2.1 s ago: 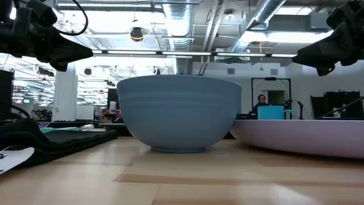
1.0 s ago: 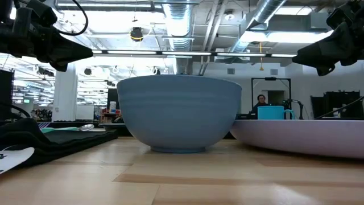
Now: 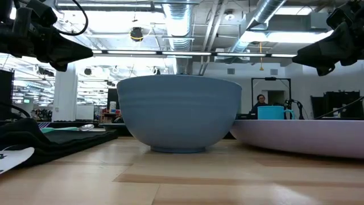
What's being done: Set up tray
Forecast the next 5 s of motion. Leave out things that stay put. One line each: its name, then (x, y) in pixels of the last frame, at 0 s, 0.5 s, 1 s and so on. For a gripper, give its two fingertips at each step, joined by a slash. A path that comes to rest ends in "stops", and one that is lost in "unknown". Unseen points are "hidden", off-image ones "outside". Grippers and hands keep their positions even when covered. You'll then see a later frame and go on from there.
robot's left gripper: (92, 54)/(91, 53) (92, 54)/(91, 53) (92, 54)/(91, 52) (92, 50)/(91, 48) (93, 46)/(92, 44) (93, 43)/(92, 41) (94, 35)/(93, 32) stops
robot's right gripper: (298, 54)/(293, 60) (298, 54)/(293, 60) (297, 54)/(293, 59) (297, 45)/(292, 51) (291, 45)/(288, 52) (283, 44)/(282, 51) (277, 56)/(282, 59) (288, 76)/(294, 77) (293, 96)/(299, 97) (291, 99)/(294, 98) (290, 107)/(293, 106)

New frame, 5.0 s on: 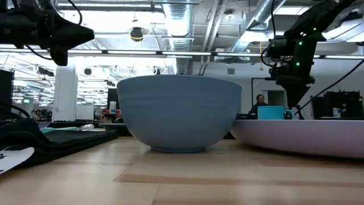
blue mug: (273, 118) (273, 118) (273, 118) (273, 118) (273, 118) (273, 118) (273, 118) (273, 118) (273, 118) (273, 114) (259, 100)
robot's right gripper: (290, 107)/(293, 106) (287, 107)/(292, 105) (288, 107)/(292, 106) (290, 116)/(294, 114) (290, 119)/(294, 118) (289, 119)/(295, 117) (289, 118)/(294, 117) (288, 118)/(291, 117) (289, 117)/(290, 117) (289, 114)/(290, 113) (271, 94)/(272, 94)

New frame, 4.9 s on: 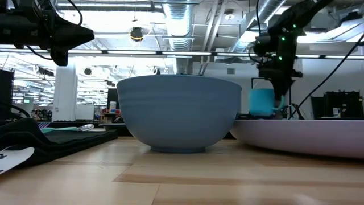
blue mug: (264, 102) (241, 91) (233, 111) (233, 115) stops
robot's right gripper: (276, 99)/(278, 99) (255, 90)/(256, 90) (248, 109)/(250, 109) (248, 113)/(249, 113) (248, 113)/(250, 113) (250, 113)/(252, 113) (248, 113)/(250, 112) (249, 103)/(252, 102) (254, 75)/(258, 76) (295, 51)/(291, 60) (325, 79)/(324, 83)

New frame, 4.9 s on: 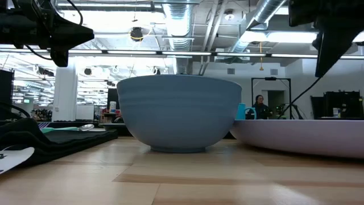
lavender plate: (333, 137) (333, 137) (333, 137) (334, 137) (336, 137) (343, 135) (314, 120) (264, 105) (226, 103) (213, 115) (209, 117)
robot's right gripper: (320, 71)/(318, 77) (347, 114)/(343, 111) (326, 117)/(321, 117) (337, 135)/(333, 133) (337, 134)/(334, 134) (342, 129)/(341, 129) (307, 97)/(307, 97) (270, 87)/(270, 87) (241, 98)/(241, 98) (235, 111)/(235, 111) (235, 112)/(235, 112)

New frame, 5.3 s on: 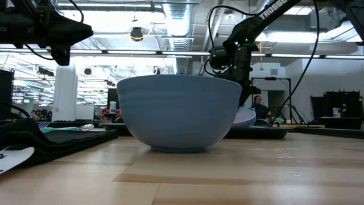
robot's right gripper: (236, 112)/(236, 112) (236, 112)/(236, 112) (236, 112)/(236, 112) (235, 112)/(236, 112) (235, 112)/(236, 112) (235, 111)/(236, 111) (238, 82)/(239, 83) (229, 63)/(230, 65) (211, 69)/(212, 75) (207, 75)/(204, 82) (196, 84)/(194, 90)

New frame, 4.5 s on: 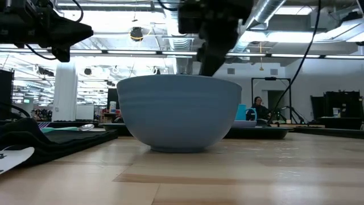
grey-blue bowl: (179, 112) (179, 112) (178, 112) (177, 112) (194, 95) (202, 100) (195, 78) (198, 86) (201, 93) (205, 102) (209, 113)
robot's right gripper: (207, 75)/(204, 82) (196, 84)/(194, 90) (198, 103)/(196, 109) (195, 100)/(194, 107) (195, 104)/(195, 105) (202, 106)/(202, 107) (193, 80)/(193, 80) (200, 82)/(200, 82) (209, 89)/(209, 90) (210, 98)/(210, 98) (214, 109)/(214, 109)

